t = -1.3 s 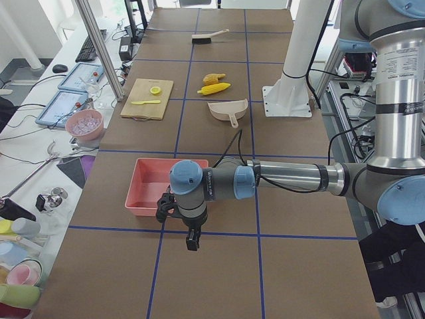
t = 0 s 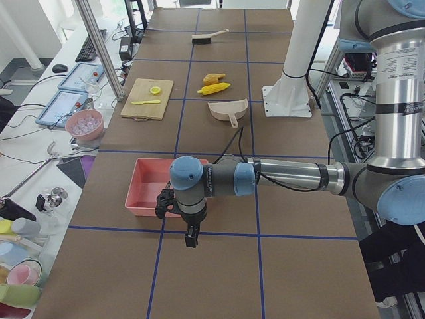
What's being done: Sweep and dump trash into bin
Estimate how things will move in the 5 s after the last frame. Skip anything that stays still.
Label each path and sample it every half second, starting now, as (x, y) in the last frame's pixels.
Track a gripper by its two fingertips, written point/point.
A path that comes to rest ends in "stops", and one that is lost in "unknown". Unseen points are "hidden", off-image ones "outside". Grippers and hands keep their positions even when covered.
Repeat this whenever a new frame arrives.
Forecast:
hand brush with black bristles: (208, 37) (208, 37) (208, 37) (208, 37) (208, 37) (208, 37) (208, 36) (206, 36) (204, 34) (201, 31) (198, 28)
robot's left gripper: (195, 243)/(201, 218) (195, 242)/(200, 218) (194, 242)/(200, 218) (191, 242)/(198, 217) (191, 242)/(198, 218) (191, 241)/(197, 217) (187, 220)/(195, 197) (179, 168)/(191, 152) (186, 128)/(201, 116) (199, 111)/(215, 103) (212, 110)/(228, 105)
robot's right gripper: (223, 10)/(223, 5) (222, 10)/(222, 5) (221, 12)/(221, 8) (219, 24)/(220, 19) (221, 33)/(221, 27) (222, 37)/(221, 31) (223, 38)/(222, 34) (222, 37)/(222, 36) (219, 36)/(219, 34) (218, 30)/(218, 29) (214, 27)/(214, 26)

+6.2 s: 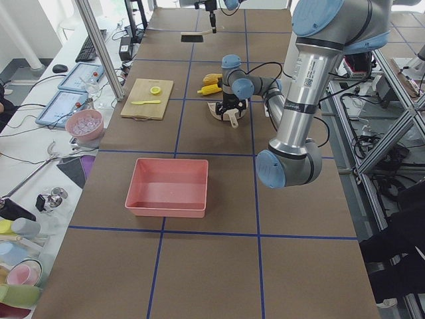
beige dustpan: (228, 111) (228, 111) (228, 111) (228, 111) (227, 110) (224, 109) (222, 107) (217, 106) (213, 105) stops
hand brush with black bristles: (195, 36) (203, 40) (210, 45) (215, 52) (216, 59) (216, 62) (216, 64) (217, 66) (219, 69) (221, 74) (223, 79)
golden potato: (211, 80) (211, 80) (211, 80) (211, 80) (211, 80) (211, 80) (211, 80) (211, 80) (210, 81) (206, 85) (202, 89)
robot's left gripper: (223, 120)/(239, 117) (224, 121)/(240, 118) (227, 123)/(242, 120) (227, 125)/(242, 122) (230, 127)/(239, 125) (232, 122)/(237, 121) (227, 120)/(232, 119) (220, 118)/(226, 117) (218, 115)/(223, 114) stops
robot's right gripper: (216, 35)/(216, 35) (225, 38)/(225, 39) (229, 42)/(228, 42) (232, 48)/(231, 49) (233, 57)/(232, 58) (233, 61)/(232, 61) (232, 62)/(232, 62) (234, 63)/(234, 63) (237, 67)/(237, 67) (241, 75)/(240, 74) (243, 81)/(243, 81)

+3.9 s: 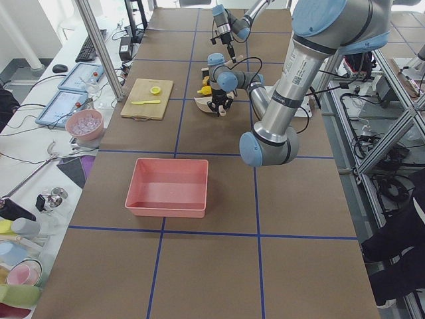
hand brush with black bristles: (218, 68) (221, 73) (223, 78) (224, 82) (221, 77) (219, 72) (215, 64) (217, 66) (219, 71) (220, 76) (221, 80)
yellow corn cob: (214, 88) (217, 91) (219, 93) (220, 95) stops
golden potato: (211, 80) (207, 84) (203, 88) (200, 91) (204, 88) (208, 85) (209, 85) (209, 85) (207, 87) (204, 90) (201, 93)
robot's right gripper: (237, 67)/(237, 67) (240, 74)/(240, 74) (243, 80)/(243, 80) (245, 87)/(245, 87) (245, 83)/(245, 83) (239, 70)/(240, 70) (232, 61)/(232, 61) (234, 65)/(235, 65) (239, 74)/(239, 73) (237, 81)/(238, 81) (238, 87)/(238, 86)

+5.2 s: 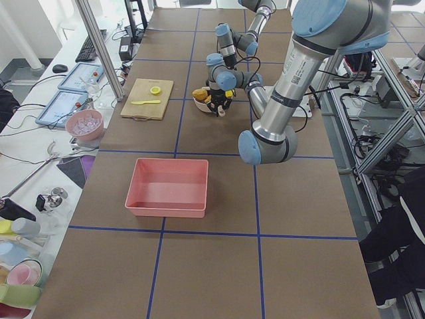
beige dustpan: (212, 104) (211, 102) (209, 100) (208, 97) (201, 91) (193, 85) (173, 89) (158, 106) (155, 133) (170, 155) (187, 164)
hand brush with black bristles: (222, 82) (218, 80) (215, 77) (212, 75) (205, 63) (198, 51) (199, 43) (208, 37) (217, 30) (226, 26) (229, 26)
yellow corn cob: (219, 97) (218, 95) (217, 93) (215, 91) (209, 86) (201, 80) (183, 82) (166, 98) (158, 122) (169, 142) (184, 151)
golden potato: (200, 94) (198, 92) (197, 89) (195, 87) (189, 80) (182, 74) (164, 82) (150, 107) (146, 141) (164, 166) (182, 174)
tan ginger root: (210, 92) (209, 91) (208, 90) (207, 89) (200, 83) (193, 76) (174, 78) (156, 96) (147, 124) (158, 148) (172, 158)
robot's left gripper: (218, 117)/(223, 115) (218, 116)/(223, 115) (217, 114)/(222, 112) (215, 111)/(220, 110) (211, 105)/(216, 104) (206, 100)/(211, 99) (191, 104)/(197, 102) (176, 119)/(180, 116) (182, 147)/(185, 141) (200, 162)/(201, 155) (224, 163)/(224, 156)
robot's right gripper: (239, 89)/(239, 88) (240, 89)/(240, 88) (238, 84)/(238, 83) (233, 76)/(233, 76) (224, 65)/(224, 65) (214, 52)/(215, 51) (216, 45)/(216, 44) (221, 38)/(220, 36) (232, 30)/(231, 29) (242, 27)/(242, 26) (244, 29)/(244, 27)

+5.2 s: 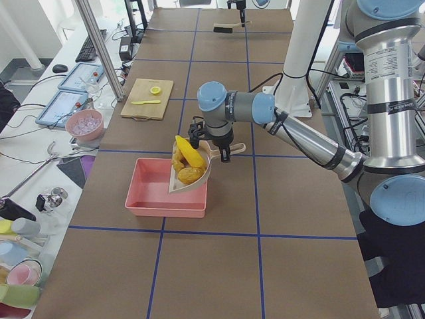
beige dustpan: (194, 165) (202, 167) (210, 168) (215, 169) (205, 170) (198, 170) (191, 169) (170, 161) (165, 146) (170, 128) (174, 110)
yellow corn cob: (190, 153) (197, 156) (204, 159) (206, 163) (184, 171) (173, 179) (166, 188) stops
golden potato: (190, 175) (188, 182) (185, 189) (183, 194) hidden hidden hidden (186, 181) stops
tan ginger root: (178, 160) (186, 163) (194, 165) (197, 169) (179, 181) (168, 181) (159, 177) stops
robot's left gripper: (230, 160)/(229, 154) (238, 158)/(237, 152) (244, 159)/(243, 153) (243, 159)/(242, 152) (231, 158)/(231, 152) (223, 154)/(222, 147) (219, 156)/(219, 149) (197, 159)/(199, 153) (177, 156)/(179, 149) (168, 137)/(172, 132) (186, 122)/(191, 119)
robot's right gripper: (245, 30)/(245, 29) (246, 34)/(246, 32) (246, 35)/(245, 34) (246, 36)/(245, 34) (244, 36)/(243, 31) (234, 27)/(234, 22) (222, 18)/(221, 12) (218, 14)/(218, 8) (217, 13)/(217, 7) (215, 12)/(214, 6) (215, 11)/(214, 5)

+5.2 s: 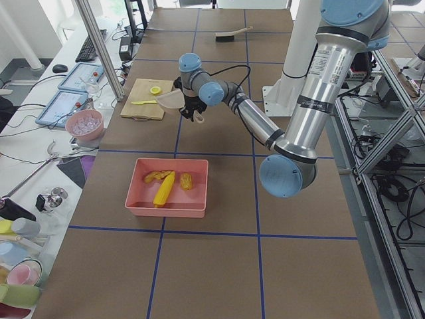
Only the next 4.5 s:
beige dustpan: (177, 102) (199, 105) (210, 109) (215, 112) (219, 116) stops
robot's left gripper: (193, 121)/(199, 118) (206, 123)/(211, 122) (215, 127)/(221, 126) (217, 129)/(223, 129) (216, 130)/(223, 129) (208, 124)/(224, 123) (198, 117)/(214, 112) (186, 124)/(198, 113) (186, 165)/(191, 147) (194, 203)/(194, 181)

